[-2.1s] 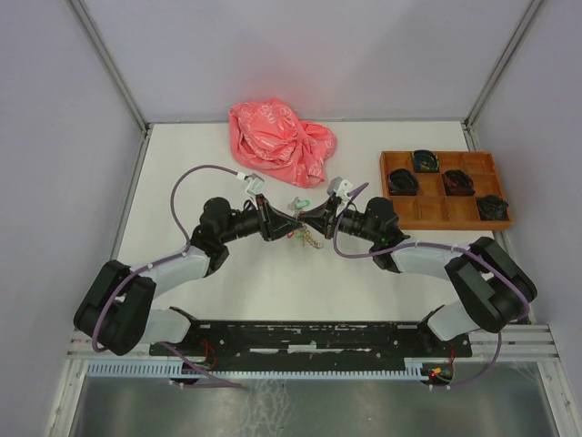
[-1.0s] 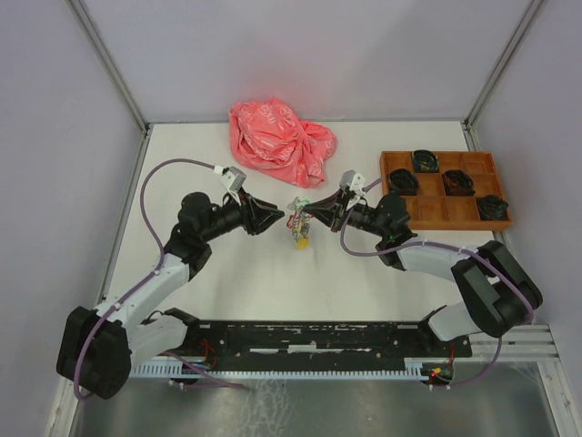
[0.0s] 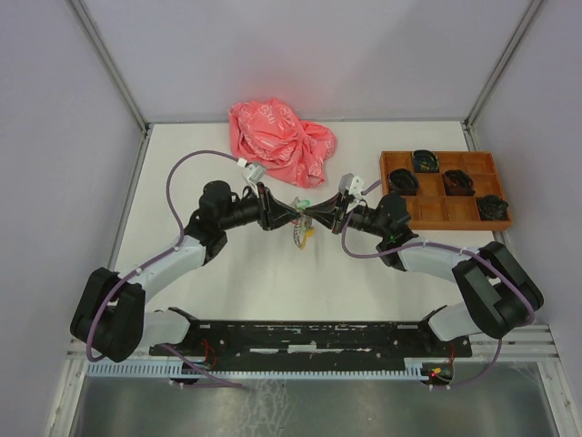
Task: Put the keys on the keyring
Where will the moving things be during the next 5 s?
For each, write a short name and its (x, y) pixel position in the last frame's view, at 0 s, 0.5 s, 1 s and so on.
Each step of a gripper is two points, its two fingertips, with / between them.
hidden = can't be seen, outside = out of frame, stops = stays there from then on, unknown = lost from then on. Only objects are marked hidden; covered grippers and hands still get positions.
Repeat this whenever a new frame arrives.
large keyring with tagged keys: (302, 229) (306, 236) (313, 253) (310, 247) (308, 245) (309, 246) (309, 247) (309, 248) (309, 249) (306, 247) (305, 251)
robot's left gripper: (297, 212)/(300, 214) (303, 225)/(303, 225) (305, 251)/(306, 251) (294, 247)/(302, 257) (285, 228)/(292, 234) (297, 234)/(300, 242) (298, 242)/(299, 247) (301, 243)/(301, 246) (302, 244)/(302, 244) (297, 238)/(297, 238) (290, 250)/(290, 250)
robot's right gripper: (304, 210)/(304, 210) (305, 217)/(305, 217) (305, 237)/(305, 237) (304, 236)/(304, 236) (304, 237)/(304, 237) (304, 239)/(304, 239) (304, 240)/(304, 240) (304, 241)/(304, 241) (303, 242)/(303, 242) (305, 239)/(306, 233) (309, 243)/(311, 237)

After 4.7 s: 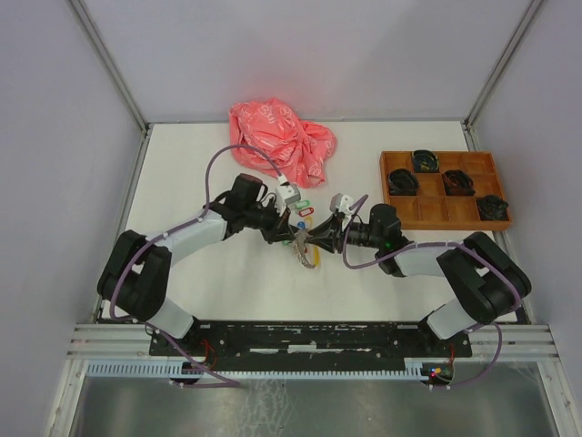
large keyring with tagged keys: (305, 247) (305, 253) (304, 254) (304, 255) (303, 255) (300, 251) (300, 250) (300, 250) (300, 250) (297, 250) (291, 249)
robot's left gripper: (295, 238)/(295, 238) (289, 250)/(289, 250) (287, 251)/(287, 251) (288, 251)/(288, 251) (288, 251)/(288, 251) (277, 236)/(282, 239) (282, 236)/(286, 240) (287, 245)/(288, 248) (287, 242)/(288, 245) (289, 246)/(289, 246) (284, 241)/(284, 241)
robot's right gripper: (307, 239)/(308, 233) (308, 244)/(309, 237) (294, 248)/(295, 241) (291, 249)/(291, 245) (290, 246)/(290, 246) (291, 243)/(291, 243) (291, 242)/(291, 242) (291, 243)/(291, 243) (290, 243)/(290, 243) (290, 243)/(290, 243) (293, 241)/(294, 237)

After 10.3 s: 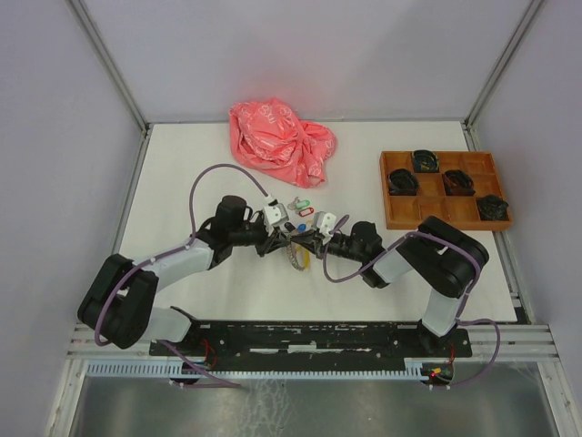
large keyring with tagged keys: (297, 247) (298, 248) (299, 248) (295, 246) (291, 241) stops
key with red tag: (306, 213) (306, 213) (306, 213) (306, 213) (306, 213) hidden hidden (303, 212) (308, 216) (326, 238) (333, 247)
robot's left gripper: (288, 240)/(289, 243) (289, 240)/(289, 242) (289, 246)/(289, 246) (286, 239)/(286, 239) (277, 235)/(277, 235) (269, 234)/(269, 234) (269, 233)/(269, 233) (269, 234)/(269, 234) (270, 235)/(270, 235) stops
robot's right gripper: (291, 238)/(291, 238) (291, 241)/(291, 241) (291, 244)/(291, 244) (298, 235)/(304, 224) (303, 215)/(314, 206) (302, 212)/(310, 208) (302, 213)/(308, 212) (299, 209)/(303, 208) (309, 213)/(309, 213) (333, 236)/(333, 236) (332, 247)/(335, 246)

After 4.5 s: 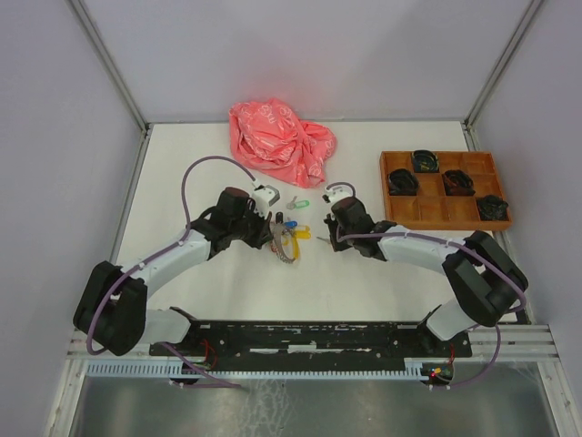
key with red tag: (327, 240) (333, 248) (336, 247) (336, 247) (336, 247) (343, 252) (345, 256) (345, 257) (344, 257) (343, 257) (341, 248)
robot's right gripper: (333, 238)/(333, 238) (330, 247)/(334, 245) (331, 242)/(339, 238) (325, 243)/(332, 239) (322, 244)/(324, 243) (347, 241)/(349, 241) (349, 247)/(355, 244) (343, 250)/(349, 248) (345, 252)/(348, 251) (346, 254)/(347, 253) (347, 247)/(347, 247)

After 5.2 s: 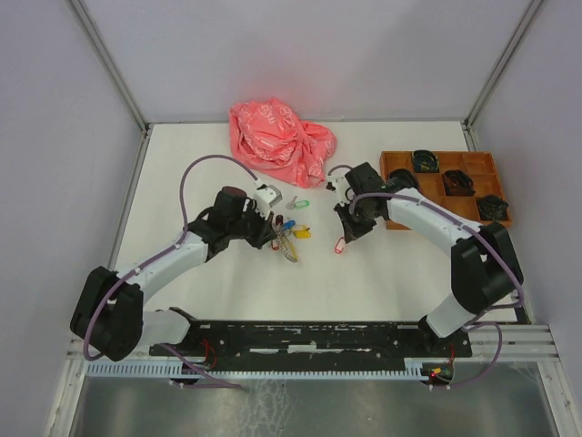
large keyring with tagged keys: (288, 239) (292, 241) (298, 249) (306, 259) stops
key with red tag: (341, 245) (337, 243) (330, 249) (322, 251) hidden hidden hidden hidden hidden hidden hidden
robot's left gripper: (277, 236)/(277, 236) (284, 231)/(284, 231) (290, 242)/(290, 242) (297, 258)/(297, 258) (296, 260)/(296, 260) stops
robot's right gripper: (346, 240)/(346, 240) (339, 239)/(339, 239) (326, 234)/(326, 234) (321, 258)/(321, 258) (313, 256)/(313, 256) (311, 257)/(311, 257) (307, 261)/(307, 261) stops

